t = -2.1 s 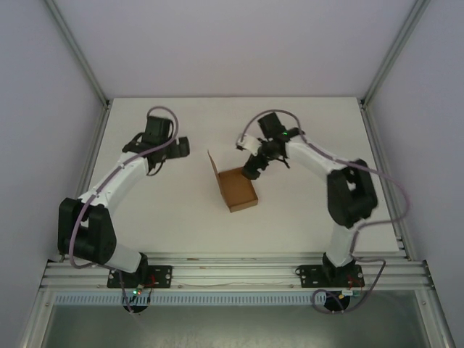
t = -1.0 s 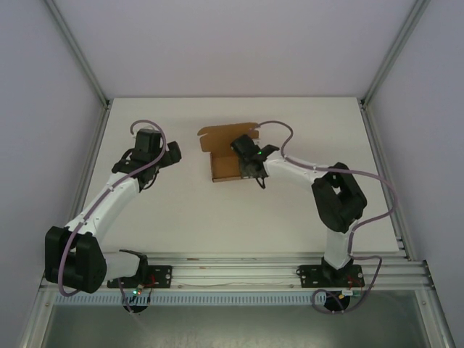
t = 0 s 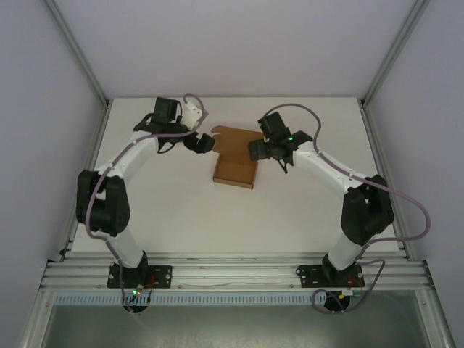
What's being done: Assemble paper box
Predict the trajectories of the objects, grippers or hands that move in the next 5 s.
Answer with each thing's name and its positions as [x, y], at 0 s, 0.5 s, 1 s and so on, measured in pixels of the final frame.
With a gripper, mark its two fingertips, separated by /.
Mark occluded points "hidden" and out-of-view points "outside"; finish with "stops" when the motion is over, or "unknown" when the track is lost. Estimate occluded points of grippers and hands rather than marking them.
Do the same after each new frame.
brown cardboard box: [237, 157] [237, 157] [240, 157] [240, 149] [236, 141] [236, 146] [236, 149] [238, 153] [239, 157] [237, 159] [233, 162]
robot's left gripper: [199, 128]/[215, 142] [217, 131]/[222, 145] [224, 141]/[224, 142] [223, 133]/[224, 133] [220, 123]/[220, 123] [220, 131]/[221, 131] [222, 141]/[223, 141] [216, 152]/[227, 151] [207, 149]/[231, 148] [203, 139]/[222, 132] [217, 155]/[227, 150]
robot's right gripper: [250, 154]/[272, 144] [255, 146]/[264, 136] [258, 147]/[259, 145] [258, 138]/[258, 137] [250, 129]/[250, 129] [249, 134]/[250, 134] [250, 142]/[251, 142] [254, 147]/[255, 146] [255, 149]/[255, 149] [253, 150]/[253, 150] [246, 168]/[253, 165]

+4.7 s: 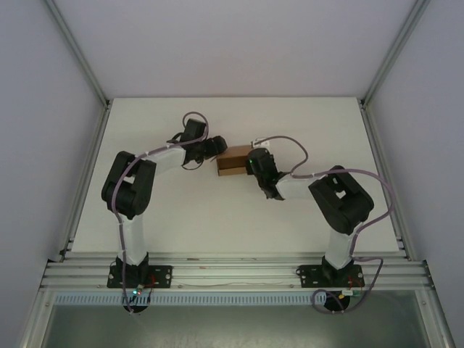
brown cardboard box: [236, 160] [232, 162] [232, 163] [229, 162] [224, 157] [222, 155] [225, 155] [228, 154] [228, 154] [227, 156] [234, 158]
robot's left gripper: [212, 152]/[227, 146] [217, 155]/[226, 150] [218, 154]/[224, 152] [214, 154]/[216, 153] [208, 151]/[210, 150] [208, 152]/[210, 151] [210, 154]/[214, 151] [200, 141]/[219, 141] [221, 148]/[231, 171] [219, 140]/[227, 164] [240, 150]/[246, 174]
robot's right gripper: [250, 155]/[252, 155] [246, 175]/[257, 169] [248, 185]/[266, 177] [245, 155]/[262, 158] [236, 151]/[247, 156] [232, 149]/[240, 155] [234, 150]/[238, 153] [240, 151]/[243, 154] [243, 145]/[244, 151] [243, 141]/[244, 147] [247, 155]/[249, 162]

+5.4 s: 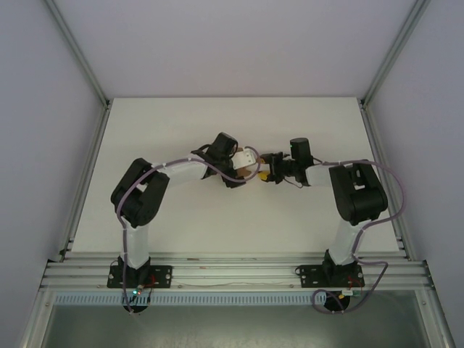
brown cardboard box: [243, 166] [226, 161] [226, 163] [224, 163] [222, 163] [221, 162] [224, 158] [227, 153] [231, 147] [229, 150] [229, 152]
robot's left gripper: [239, 156]/[246, 179] [213, 124]/[232, 140] [202, 152]/[218, 153] [206, 154]/[214, 151] [208, 155]/[211, 153] [206, 155]/[208, 154] [204, 153]/[208, 150] [201, 126]/[216, 142] [208, 147]/[216, 174] [215, 145]/[220, 171] [213, 148]/[217, 161]
robot's right gripper: [253, 162]/[256, 172] [259, 148]/[270, 161] [245, 153]/[262, 164] [239, 155]/[255, 164] [231, 159]/[245, 166] [228, 159]/[240, 165] [227, 154]/[231, 158] [236, 141]/[239, 149] [239, 140]/[241, 150] [234, 145]/[237, 155] [235, 147]/[238, 157]

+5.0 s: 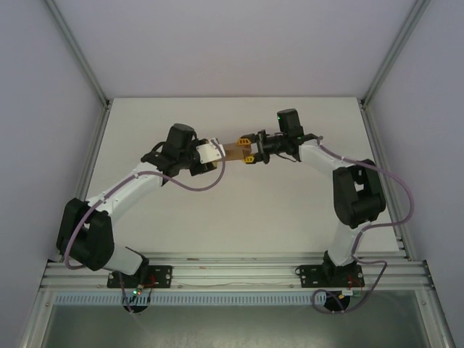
brown cardboard box: [229, 152] [228, 151] [232, 162] [234, 164] [234, 165] [234, 165] [234, 165] [234, 167] stops
robot's left gripper: [213, 148]/[217, 161] [214, 152]/[217, 161] [221, 163]/[222, 170] [226, 162]/[227, 170] [226, 163]/[228, 171] [226, 164]/[228, 171] [226, 163]/[228, 171] [226, 162]/[229, 173] [225, 153]/[232, 174] [203, 147]/[219, 159] [207, 157]/[216, 162]
robot's right gripper: [235, 147]/[238, 157] [255, 137]/[262, 159] [276, 144]/[295, 139] [252, 150]/[260, 142] [252, 150]/[256, 145] [251, 149]/[251, 149] [247, 148]/[247, 148] [249, 155]/[250, 155] stops

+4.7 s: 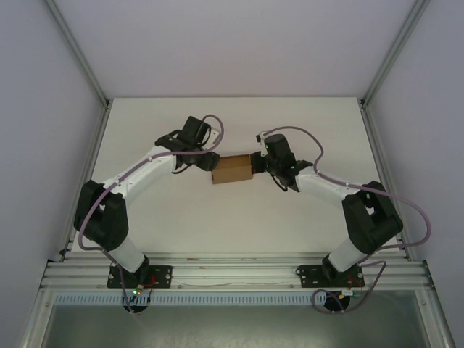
robot's left gripper: [205, 153]/[217, 160] [211, 158]/[213, 160] [212, 159]/[213, 159] [213, 158]/[214, 158] [213, 159]/[213, 159] [213, 163]/[213, 163] [214, 162]/[215, 162] [215, 162]/[216, 162] [207, 163]/[220, 166] [207, 157]/[225, 160] [208, 164]/[219, 163]
robot's right gripper: [249, 158]/[249, 158] [249, 158]/[249, 158] [247, 160]/[248, 160] [247, 162]/[247, 162] [247, 162]/[247, 162] [248, 164]/[248, 164] [239, 168]/[253, 160] [249, 151]/[262, 148] [249, 156]/[261, 155] stops

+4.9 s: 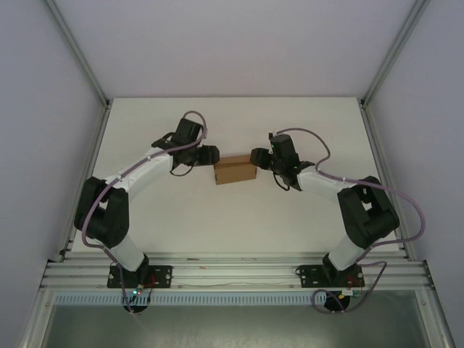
robot's left gripper: [206, 157]/[219, 157] [216, 165]/[218, 164] [219, 163]/[220, 163] [211, 151]/[231, 151] [173, 140]/[198, 136] [163, 164]/[187, 159] [159, 165]/[184, 160] [155, 165]/[180, 159] [132, 154]/[159, 147] [125, 166]/[150, 158] [130, 162]/[156, 157]
robot's right gripper: [250, 157]/[260, 156] [250, 159]/[255, 158] [253, 159]/[253, 159] [244, 158]/[256, 155] [234, 163]/[239, 139] [237, 178]/[233, 159] [234, 165]/[232, 155] [245, 186]/[240, 163] [257, 166]/[273, 143] [308, 168]/[334, 167] [315, 159]/[340, 161]

